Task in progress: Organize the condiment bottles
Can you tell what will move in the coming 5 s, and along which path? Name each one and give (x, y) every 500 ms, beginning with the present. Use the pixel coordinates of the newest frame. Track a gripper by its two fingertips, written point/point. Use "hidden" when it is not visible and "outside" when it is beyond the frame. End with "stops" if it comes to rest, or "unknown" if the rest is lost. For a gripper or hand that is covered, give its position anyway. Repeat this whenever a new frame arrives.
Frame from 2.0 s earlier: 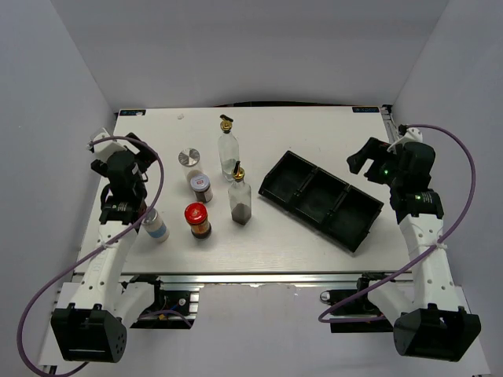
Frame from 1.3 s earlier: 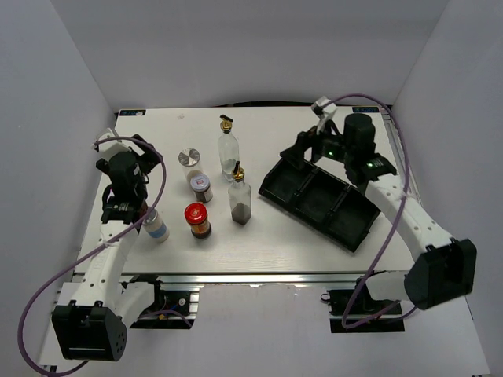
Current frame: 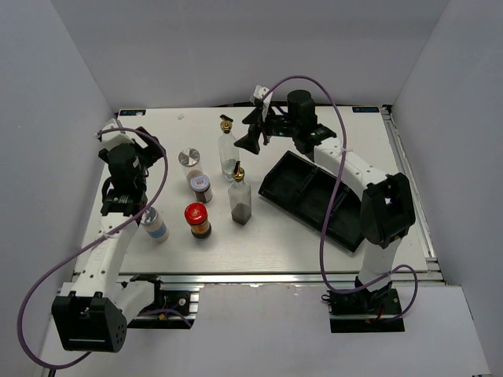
clear glass bottle with gold spout: (229, 150) (229, 150) (229, 150) (230, 144) (241, 116) (288, 117) (300, 134) (299, 144) (295, 148) (296, 151) (298, 152)
robot's left gripper: (131, 151)/(155, 138) (128, 153)/(152, 140) (129, 154)/(153, 141) (128, 156)/(152, 142) (126, 154)/(149, 140) (132, 156)/(155, 142) (136, 160)/(158, 146) (133, 159)/(155, 144) (132, 159)/(154, 144) (129, 159)/(151, 144) (126, 159)/(148, 142)
robot's right gripper: (234, 143)/(241, 122) (222, 142)/(229, 122) (215, 133)/(220, 122) (216, 125)/(221, 117) (228, 91)/(235, 83) (279, 76)/(289, 70) (299, 105)/(310, 103) (299, 113)/(309, 112) (295, 120)/(306, 120) (295, 124)/(306, 123) (294, 126)/(305, 125)

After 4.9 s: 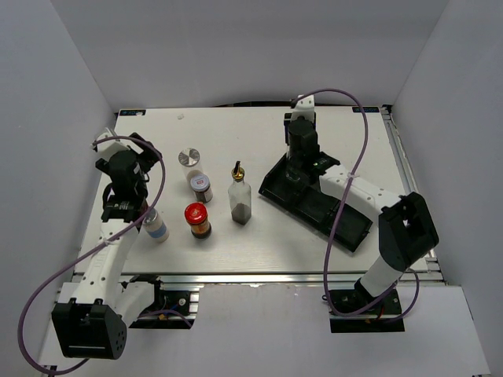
gold-spout bottle with dark contents: (240, 197) (240, 197) (240, 197) (240, 197) (240, 197) (240, 197) (247, 190) (260, 172) (281, 161) (288, 159) (287, 163)
robot's left gripper: (126, 159)/(148, 143) (126, 160)/(148, 144) (130, 160)/(152, 145) (148, 162)/(170, 149) (165, 166)/(187, 154) (165, 166)/(186, 153) (163, 163)/(185, 150) (160, 159)/(181, 146) (162, 157)/(183, 144) (164, 160)/(186, 147) (166, 162)/(188, 149)
robot's right gripper: (295, 124)/(306, 124) (287, 123)/(313, 122) (294, 128)/(322, 128) (283, 166)/(308, 154) (242, 209)/(254, 186) (225, 189)/(238, 171) (225, 183)/(231, 175) (250, 155)/(257, 147) (271, 142)/(279, 135) (278, 141)/(285, 134) (277, 149)/(284, 144)

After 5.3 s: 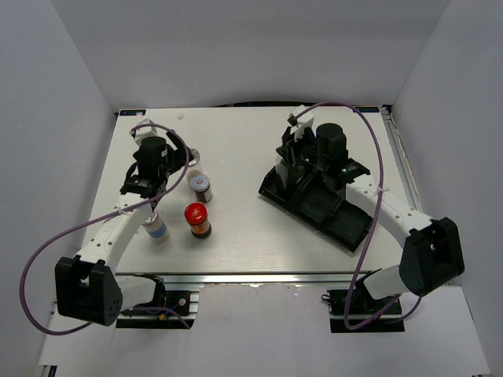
red-lidded sauce jar: (198, 220) (198, 220) (198, 220) (198, 220) (198, 220) (198, 220) (203, 223) (226, 228) (272, 216) (317, 185) (324, 179)
robot's left gripper: (166, 161)/(188, 149) (160, 165)/(182, 152) (158, 169)/(180, 155) (157, 176)/(179, 161) (149, 186)/(171, 170) (149, 187)/(170, 171) (145, 184)/(167, 168) (148, 177)/(169, 160) (155, 178)/(175, 162) (161, 184)/(181, 169) (166, 191)/(186, 177)
robot's right gripper: (277, 148)/(284, 143) (275, 150)/(286, 142) (280, 148)/(302, 135) (291, 160)/(313, 144) (219, 219)/(228, 193) (197, 230)/(208, 207) (184, 219)/(194, 202) (206, 229)/(217, 211) (261, 206)/(279, 195) (310, 171)/(332, 169) (314, 170)/(334, 169)

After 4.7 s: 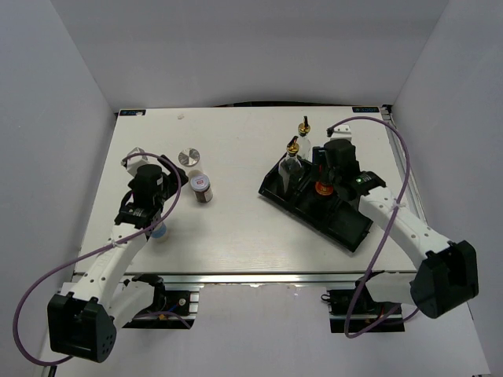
small white-lidded jar: (201, 188) (201, 188) (201, 188) (201, 188) (201, 188) (203, 191) (235, 207) hidden hidden (310, 197) (310, 197)
robot's left gripper: (162, 186)/(182, 171) (172, 191)/(193, 178) (186, 195)/(208, 186) (192, 189)/(214, 182) (190, 185)/(212, 178) (193, 187)/(211, 182) (220, 195)/(239, 198) (288, 209)/(304, 222) (312, 189)/(328, 201) (307, 184)/(323, 194) (305, 185)/(321, 195)
robot's right gripper: (316, 169)/(337, 168) (315, 168)/(334, 167) (313, 166)/(334, 166) (320, 158)/(346, 161) (336, 159)/(363, 165) (340, 162)/(367, 169) (359, 169)/(384, 182) (369, 174)/(394, 190) (369, 177)/(394, 192) (365, 178)/(391, 192) (365, 178)/(390, 191)

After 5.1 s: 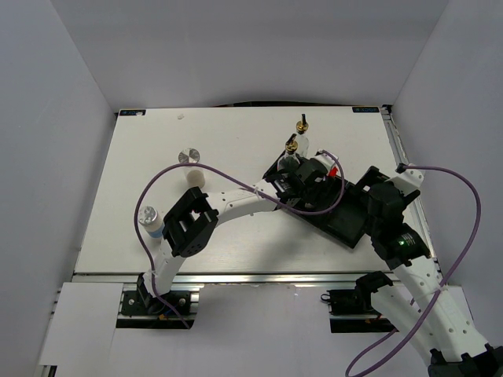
silver-lidded shaker with beige contents: (192, 168) (192, 168) (192, 168) (192, 168) (192, 168) (192, 168) (192, 168) (192, 167) (197, 170) (212, 181) (276, 212)
robot's left gripper: (305, 185)/(321, 195) (302, 186)/(322, 199) (306, 183)/(328, 197) (291, 185)/(315, 200) (203, 188)/(231, 186) (152, 180)/(175, 165) (130, 178)/(150, 159) (132, 179)/(152, 161) (132, 177)/(152, 158) (133, 176)/(153, 158) (136, 177)/(157, 159)
robot's right gripper: (365, 178)/(390, 191) (365, 178)/(390, 191) (363, 178)/(389, 191) (348, 179)/(375, 187) (280, 213)/(300, 198) (234, 208)/(250, 188) (188, 177)/(205, 160) (181, 173)/(198, 159) (179, 158)/(195, 147) (194, 175)/(208, 161) (262, 212)/(279, 200)

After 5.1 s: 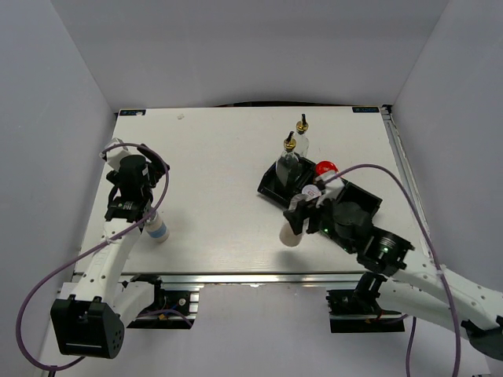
silver-lidded shaker with beige contents: (295, 221) (341, 207) (354, 195) stops
white shaker with blue label: (154, 225) (154, 225) (154, 225) (154, 225) (154, 225) (154, 225) (154, 225) (154, 225) (158, 224) (190, 219) (244, 211)
robot's left gripper: (137, 176)/(158, 159) (139, 174)/(160, 157) (139, 174)/(159, 158) (140, 175)/(160, 158) (144, 174)/(163, 157) (147, 176)/(165, 158) (137, 190)/(157, 171) (134, 214)/(158, 199) (137, 218)/(157, 209) (167, 209)/(185, 204) (258, 201)/(276, 208)
robot's right gripper: (284, 211)/(303, 202) (339, 187)/(363, 192) (353, 175)/(376, 182) (352, 185)/(373, 192) (351, 183)/(373, 190) (351, 172)/(376, 182) (356, 167)/(382, 178) (361, 165)/(386, 177) (364, 167)/(389, 179) (373, 170)/(398, 185) (388, 180)/(412, 199)

